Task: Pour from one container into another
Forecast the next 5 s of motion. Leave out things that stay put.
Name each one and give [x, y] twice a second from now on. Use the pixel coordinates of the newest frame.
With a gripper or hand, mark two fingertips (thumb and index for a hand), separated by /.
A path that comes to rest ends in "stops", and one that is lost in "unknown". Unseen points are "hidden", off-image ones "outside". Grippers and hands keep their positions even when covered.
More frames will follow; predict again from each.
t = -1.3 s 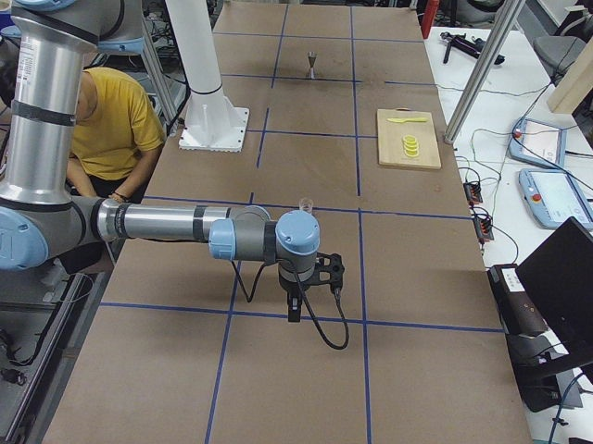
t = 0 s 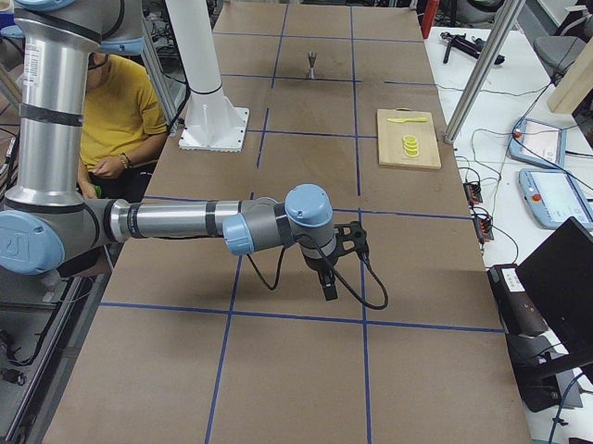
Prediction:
hand on the right: [96, 167]/[91, 173] [108, 172]/[102, 178] [120, 177]/[114, 182] [130, 181]/[124, 186] [130, 181]/[126, 187] [130, 181]/[128, 187] [130, 181]/[128, 188] [129, 181]/[127, 187] [128, 179]/[125, 185] stops
robot's left gripper: outside outside outside outside/[356, 1] [349, 13]/[341, 20] [336, 29]/[330, 37] [323, 41]/[318, 50] [316, 48]/[310, 58] [314, 56]/[309, 66] [314, 63]/[309, 72] [314, 65]/[311, 72]

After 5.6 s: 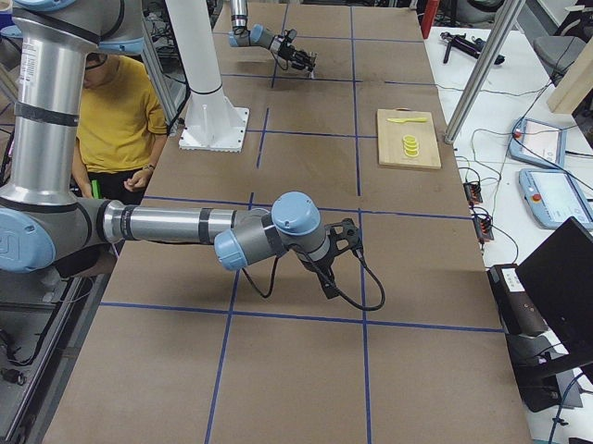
steel jigger: [312, 65] [312, 65] [312, 64] [312, 62] [312, 61] [315, 74] [316, 86] [314, 91] stops
robot's left gripper: [314, 67]/[312, 71] [314, 67]/[313, 69] [314, 63]/[313, 65] [313, 61]/[310, 62] [315, 64]/[311, 65] [316, 79]/[311, 80] [320, 93]/[316, 94] [320, 100]/[315, 102] [315, 103]/[310, 104] stops
robot's right gripper: [323, 260]/[334, 291] [324, 260]/[334, 291] [324, 261]/[334, 291] [323, 262]/[333, 293] [326, 259]/[336, 290] [329, 252]/[340, 281] [333, 227]/[340, 256] [336, 198]/[338, 224] [329, 182]/[331, 205] [319, 175]/[323, 198] [317, 173]/[318, 194]

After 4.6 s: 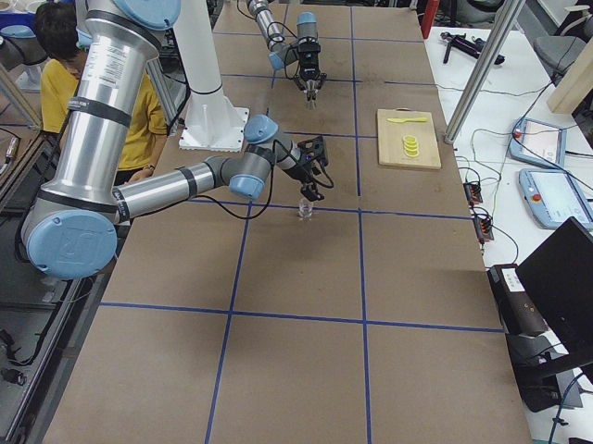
small clear glass cup: [306, 209] [306, 209] [306, 209] [306, 209] [306, 209] [306, 209] [306, 209] [306, 208] [307, 204] [308, 200] [317, 181]
robot's right gripper: [319, 175]/[322, 198] [317, 173]/[317, 194] [311, 180]/[311, 199] [308, 187]/[308, 206] [306, 194]/[306, 212] [306, 196]/[306, 214] [307, 200]/[307, 216] [308, 205]/[308, 217] [309, 206]/[309, 215] [310, 198]/[311, 208] [319, 184]/[322, 192]

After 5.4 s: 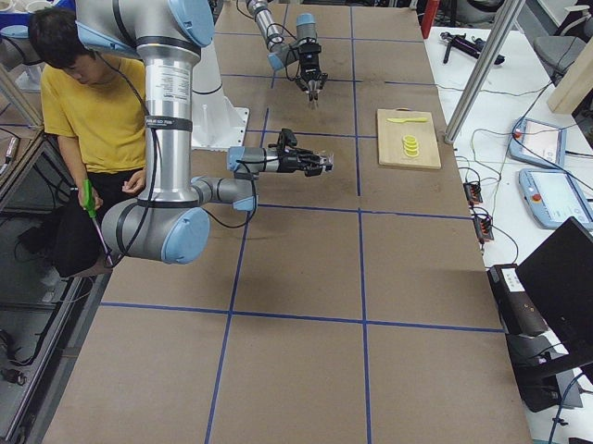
small clear glass cup: [326, 161] [329, 125] [331, 97] [326, 88] [323, 83] stops
hand on the right: [125, 184]/[122, 190] [124, 185]/[122, 190] [120, 165]/[118, 167] [109, 94]/[107, 88] [105, 63]/[102, 54] stops
robot's right gripper: [327, 158]/[332, 165] [333, 120]/[339, 124] [329, 97]/[334, 99] [325, 89]/[329, 89] [324, 88]/[329, 87] [323, 88]/[327, 85] [321, 86]/[326, 81] [321, 86]/[325, 79] stops

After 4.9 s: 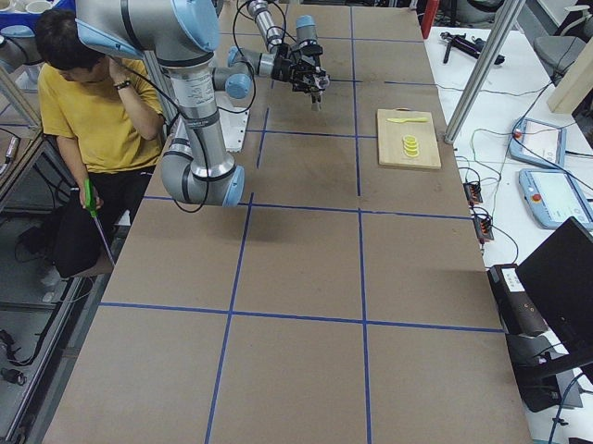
steel jigger: [316, 97] [316, 97] [316, 97] [316, 96] [316, 95] [317, 93] [328, 80] [333, 66] [332, 50] [331, 35] [328, 37]
small clear glass cup: [322, 80] [322, 79] [322, 76] [322, 68] [327, 72] [332, 78] [339, 82] [344, 84] stops
robot's left gripper: [318, 103]/[314, 103] [318, 103]/[313, 103] [318, 103]/[313, 103] [318, 102]/[314, 103] [318, 102]/[314, 103] [320, 99]/[315, 100] [331, 90]/[326, 91] [337, 71]/[333, 72] [333, 52]/[328, 53] [333, 37]/[330, 38] [332, 39]/[329, 40]
robot's right gripper: [322, 86]/[326, 76] [323, 86]/[326, 74] [323, 81]/[327, 69] [323, 73]/[327, 65] [325, 77]/[330, 75] [332, 83]/[337, 82] [343, 88]/[347, 86] stops

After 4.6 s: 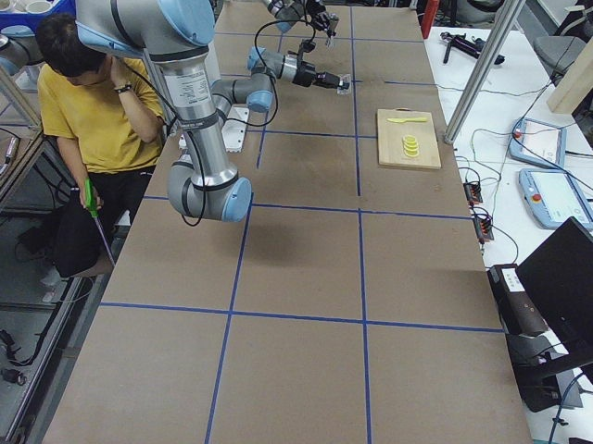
steel jigger: [331, 32] [328, 38] [324, 43] [321, 49] [318, 53] [315, 58] [313, 62] stops
hand on the right: [111, 63]/[108, 53] [107, 67]/[102, 60] [102, 71]/[95, 68] [98, 74]/[90, 76] [96, 78]/[90, 80] [95, 81]/[90, 84] [70, 85]/[59, 87] [69, 82]/[58, 76] [68, 79]/[58, 65] [82, 108]/[73, 100] [102, 152]/[97, 155]
robot's left gripper: [334, 36]/[330, 37] [331, 41]/[328, 41] [329, 44]/[327, 45] [324, 51]/[322, 53] [321, 55]/[320, 57] [319, 59]/[318, 61] [316, 63]/[314, 65] [314, 65]/[312, 67] stops

